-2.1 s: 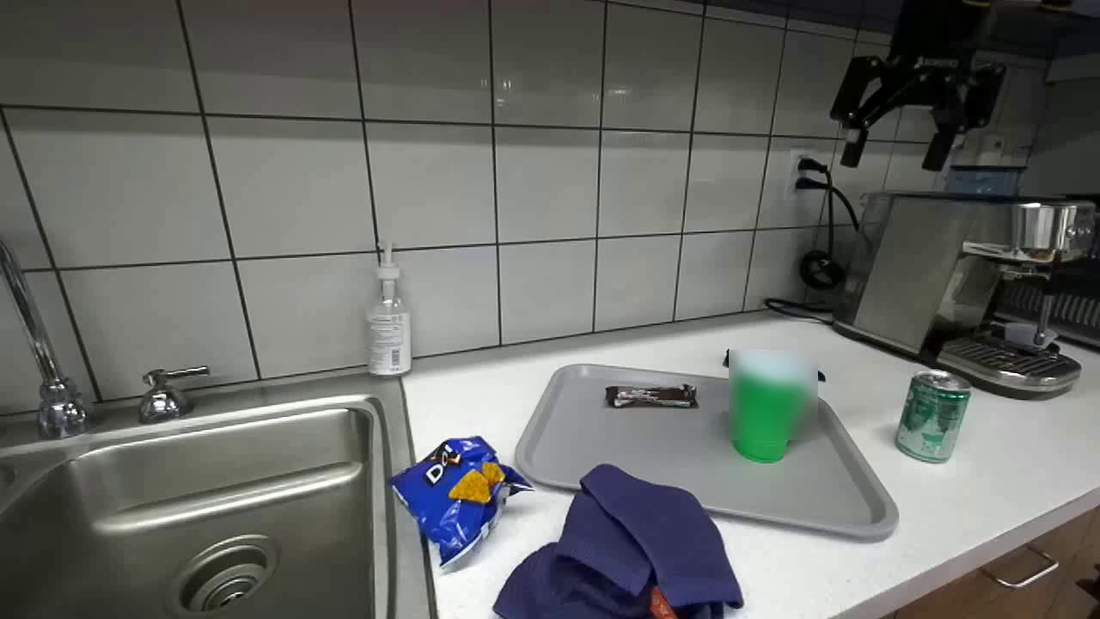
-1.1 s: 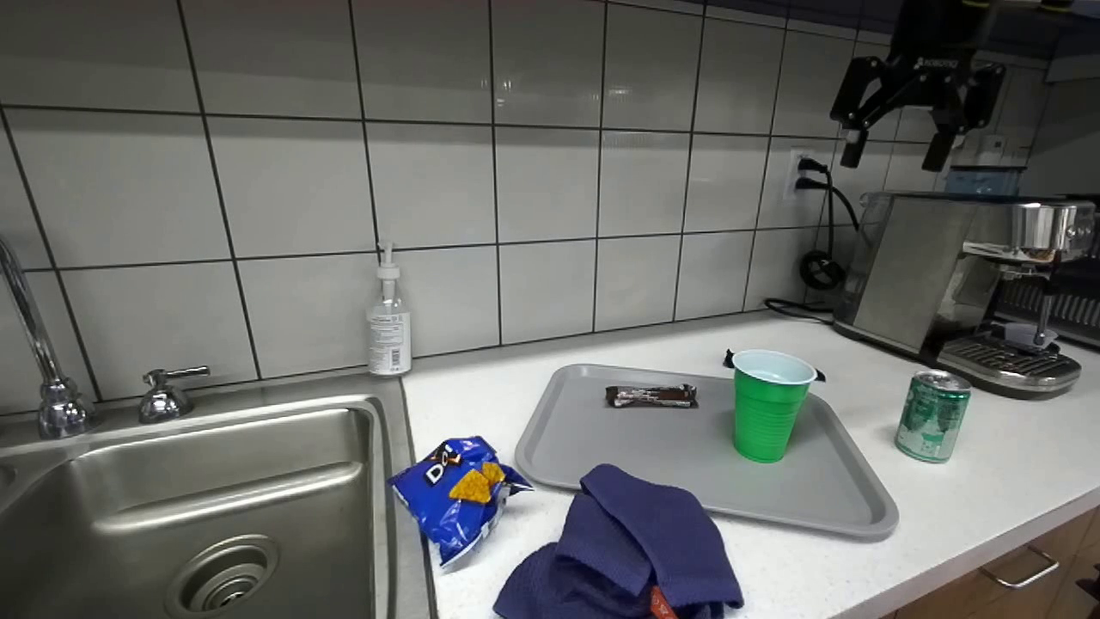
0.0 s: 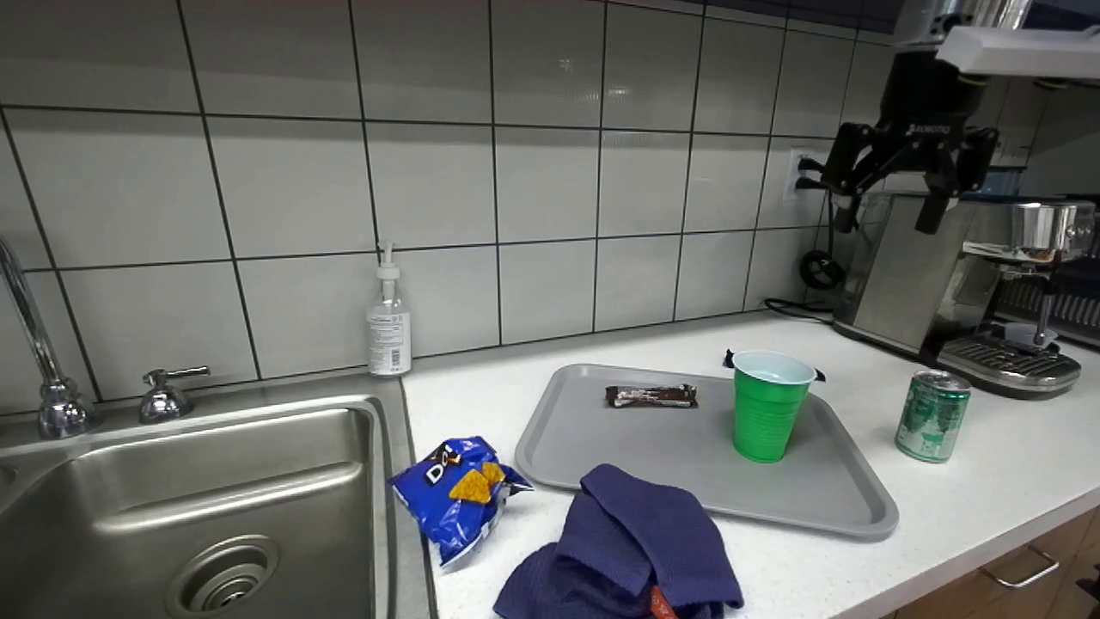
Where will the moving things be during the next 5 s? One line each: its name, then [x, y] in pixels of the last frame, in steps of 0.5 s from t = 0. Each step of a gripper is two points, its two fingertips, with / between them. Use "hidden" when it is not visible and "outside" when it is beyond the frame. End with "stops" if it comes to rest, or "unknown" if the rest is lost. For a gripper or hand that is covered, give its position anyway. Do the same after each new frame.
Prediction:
green plastic cup: [770, 404] [770, 404] [770, 404] [770, 404] [770, 404] [770, 404] [770, 404] [770, 404] [773, 401] [771, 394] [781, 375]
gripper: [920, 230]/[846, 231] [910, 265]/[837, 268] [878, 300]/[808, 305] [857, 328]/[788, 337] [837, 355]/[770, 365] [835, 363]/[769, 373] [838, 366]/[772, 377] [825, 375]/[792, 382] [809, 375]/[804, 376] [804, 367]/[800, 368] [802, 343]/[798, 343]

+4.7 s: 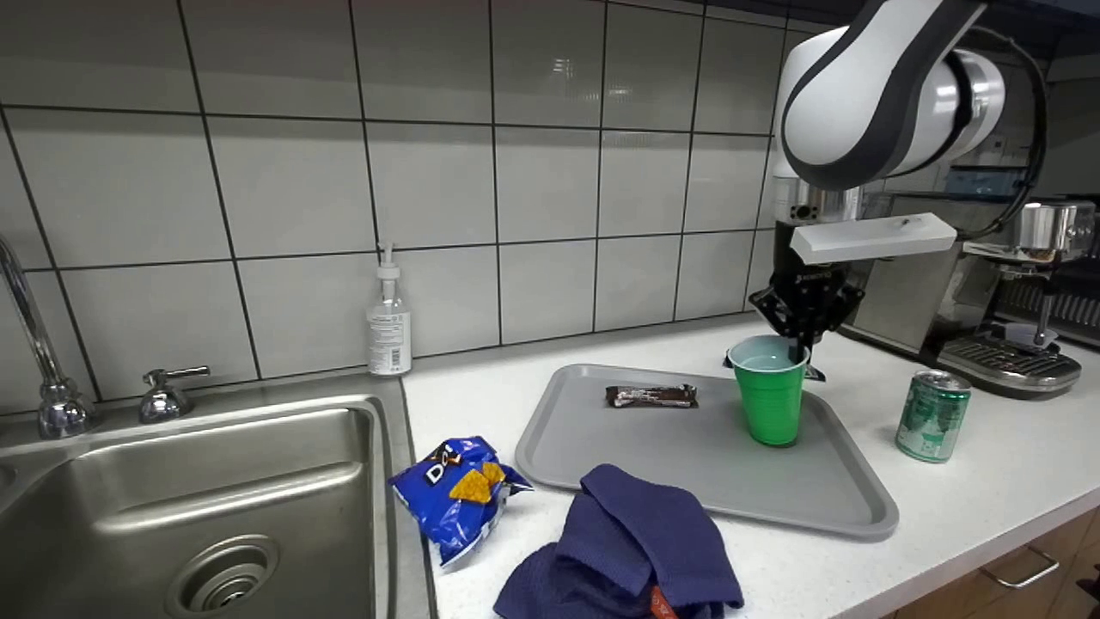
green plastic cup: [770, 390] [787, 368] [804, 346] [832, 356] [861, 366] [888, 376] [892, 375] stops
gripper: [801, 361]/[797, 361] [808, 337]/[805, 337] [840, 322]/[836, 323] [870, 319]/[866, 319] [905, 336]/[901, 336] [927, 355]/[923, 355] [934, 357]/[924, 356] [956, 354]/[901, 349] [952, 319]/[877, 314] [912, 293]/[842, 291] [849, 289]/[784, 289]

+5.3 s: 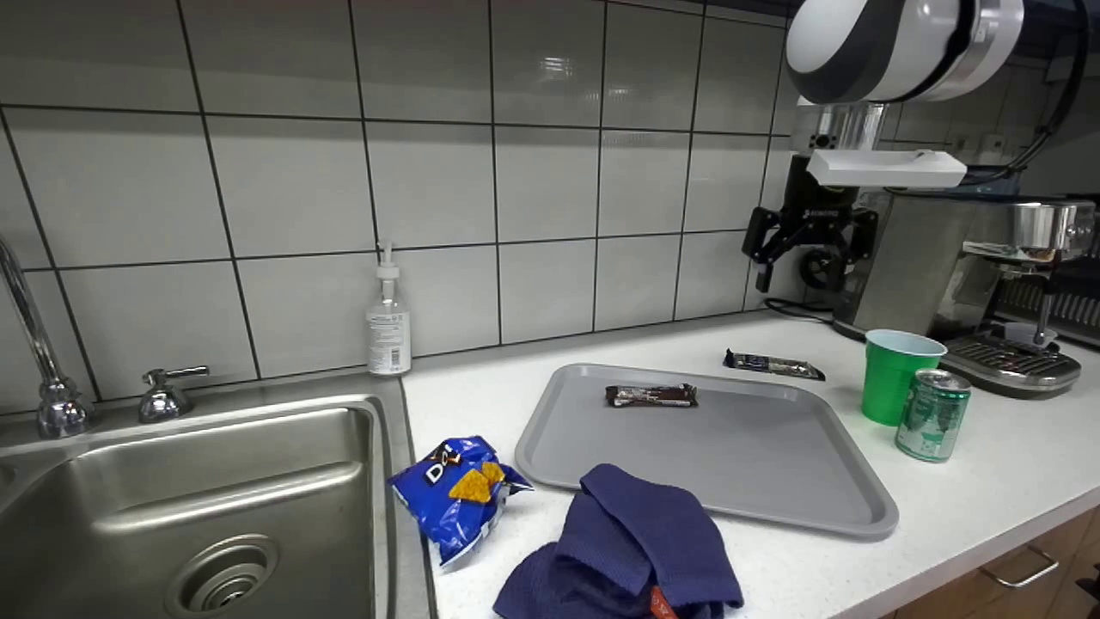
gripper: [828, 290]/[766, 292] [828, 289]/[766, 292] [820, 311]/[755, 312] [786, 347]/[715, 346] [756, 366]/[686, 362] [734, 376]/[668, 369] [711, 384]/[651, 374] [697, 392]/[641, 380] [690, 404]/[638, 389] [687, 407]/[636, 392] [675, 410]/[643, 400]

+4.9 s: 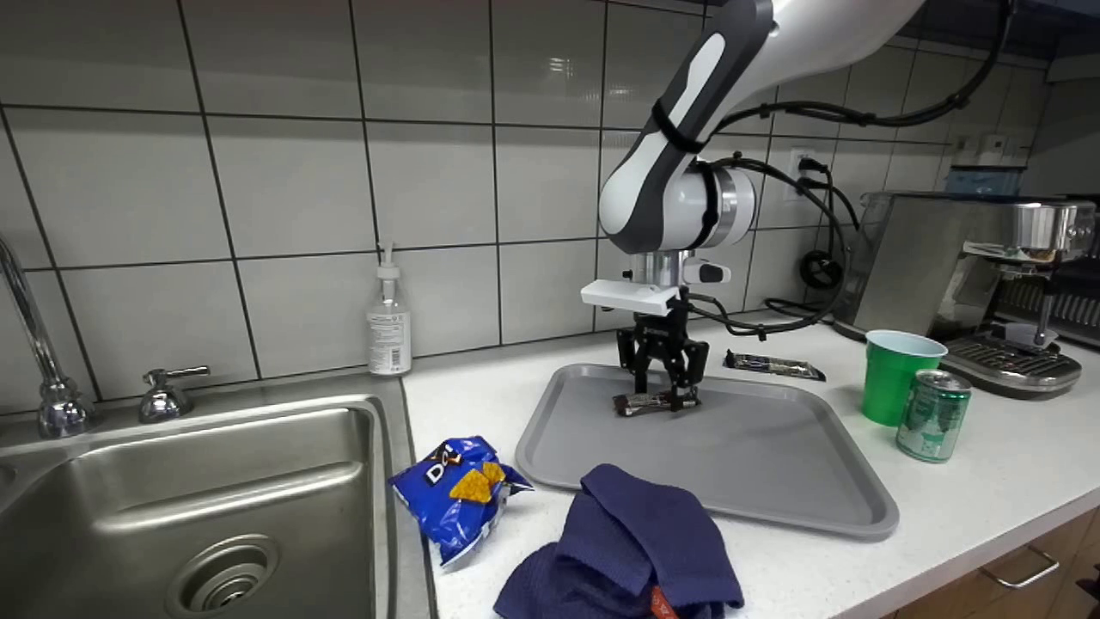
brown wrapped candy bar: [657, 402] [660, 402] [662, 401] [669, 384] [678, 365] stops
gripper: [678, 409]/[641, 399] [664, 409]/[656, 406] [664, 406]/[657, 404] [671, 390]/[664, 388] [683, 372]/[676, 370] [682, 361]/[676, 359] [676, 364]/[670, 362] [679, 365]/[674, 363] [685, 367]/[678, 364] [692, 365]/[668, 354] [689, 360]/[658, 347]

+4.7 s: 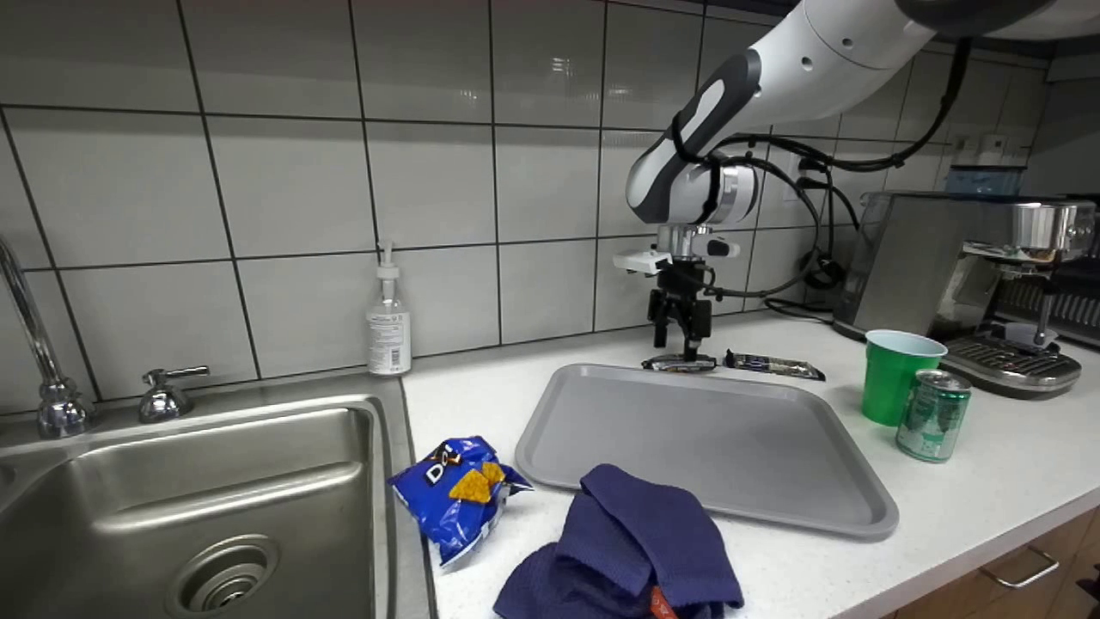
gripper: [691, 362]/[661, 349] [692, 357]/[663, 344] [711, 350]/[681, 338] [728, 348]/[699, 335] [729, 347]/[700, 335] [730, 345]/[704, 330] [751, 341]/[731, 323] [766, 340]/[749, 321] [773, 351]/[757, 331] [779, 358]/[761, 338] [776, 368]/[758, 346]

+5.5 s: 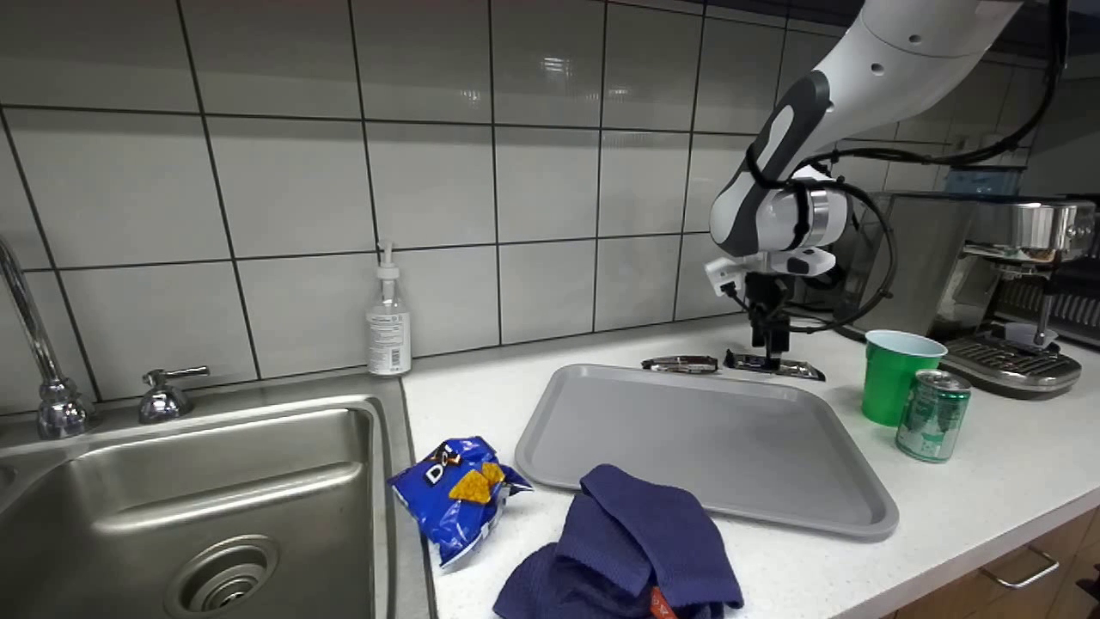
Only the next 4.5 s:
long black snack bar: [773, 365] [773, 365] [773, 365] [772, 363] [770, 356] [768, 345] [765, 335] [760, 331] [761, 335] [766, 343]
gripper: [775, 369]/[758, 348] [773, 370]/[759, 348] [772, 371]/[759, 349] [767, 371]/[761, 361] [766, 365]/[762, 358] [765, 351]/[761, 344] [760, 341]/[754, 334] [755, 336]/[746, 329] [756, 342]/[745, 335] [767, 352]/[753, 345]

